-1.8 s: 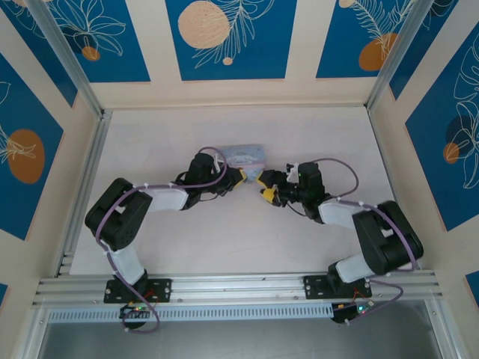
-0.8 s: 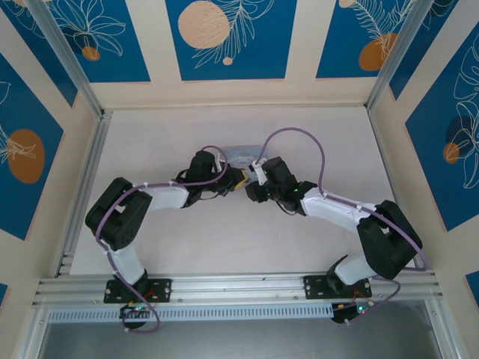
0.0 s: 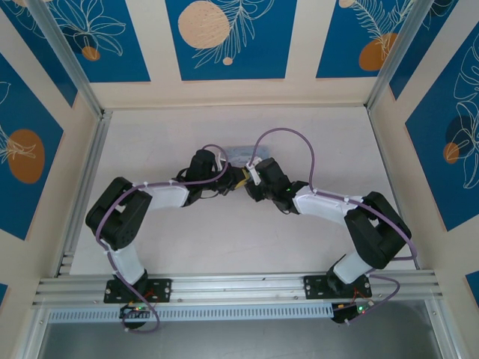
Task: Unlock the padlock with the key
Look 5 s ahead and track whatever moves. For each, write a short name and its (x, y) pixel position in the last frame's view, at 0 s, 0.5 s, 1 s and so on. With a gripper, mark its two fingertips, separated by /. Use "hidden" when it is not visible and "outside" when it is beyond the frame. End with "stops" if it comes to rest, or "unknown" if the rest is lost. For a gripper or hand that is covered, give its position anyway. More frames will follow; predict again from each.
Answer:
small blue padlock: (243, 184) (242, 183) (245, 184) (243, 191) (243, 194) (243, 190) stops
small silver keys on ring: hidden hidden (252, 185) (248, 195) (246, 200) (247, 198) (246, 195) (246, 196) (245, 196) stops
robot's left gripper: (247, 178)/(248, 177) (246, 178)/(247, 177) (246, 181)/(247, 180) (241, 193)/(242, 192) (234, 200)/(243, 194) (225, 190)/(240, 182) (206, 164)/(224, 156) (204, 165)/(222, 157) (204, 166)/(223, 158) (203, 169)/(222, 161) (200, 174)/(219, 167)
robot's right gripper: (250, 185)/(256, 181) (250, 183)/(252, 182) (256, 178)/(265, 176) (251, 186)/(261, 190) (246, 188)/(255, 194) (250, 164)/(258, 170) (247, 181)/(255, 183) (241, 185)/(250, 186) (240, 189)/(246, 190) (243, 188)/(244, 189) (245, 188)/(245, 188)

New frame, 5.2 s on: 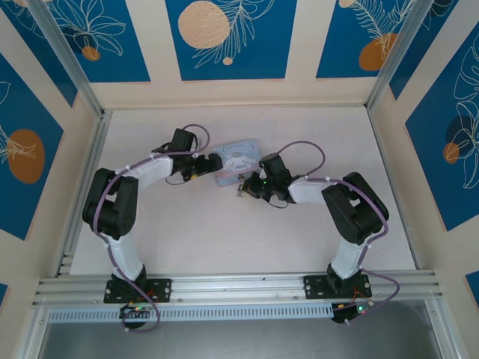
small blue padlock: (241, 186) (238, 185) (237, 181) (237, 181) (237, 181) hidden hidden hidden hidden (251, 178) (254, 180)
small silver keys on ring: (239, 194) (234, 194) (230, 188) (230, 188) (230, 188) (230, 188) hidden hidden hidden (242, 180) (244, 180)
robot's right gripper: (244, 188)/(244, 188) (238, 187)/(239, 187) (245, 184)/(245, 184) (247, 179)/(251, 186) (236, 180)/(241, 186) (234, 181)/(240, 187) (226, 183)/(244, 187) (229, 188)/(248, 190) (252, 181)/(269, 185) (261, 178)/(277, 185) (245, 164)/(257, 170)

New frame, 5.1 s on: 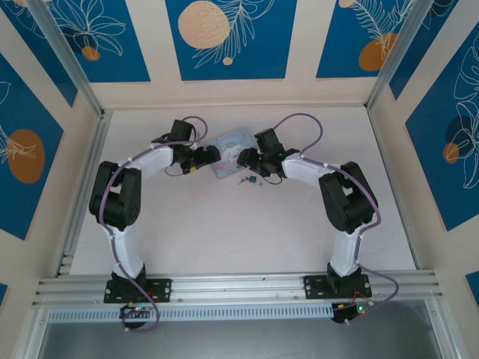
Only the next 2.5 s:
robot's left gripper: (198, 168)/(217, 160) (189, 158)/(209, 150) (149, 147)/(177, 143) (134, 181)/(161, 179) (142, 176)/(168, 177) (143, 173)/(169, 174)
robot's right gripper: (241, 161)/(253, 166) (242, 156)/(256, 164) (294, 143)/(316, 155) (313, 166)/(339, 172) (309, 170)/(334, 173) (306, 168)/(330, 169)

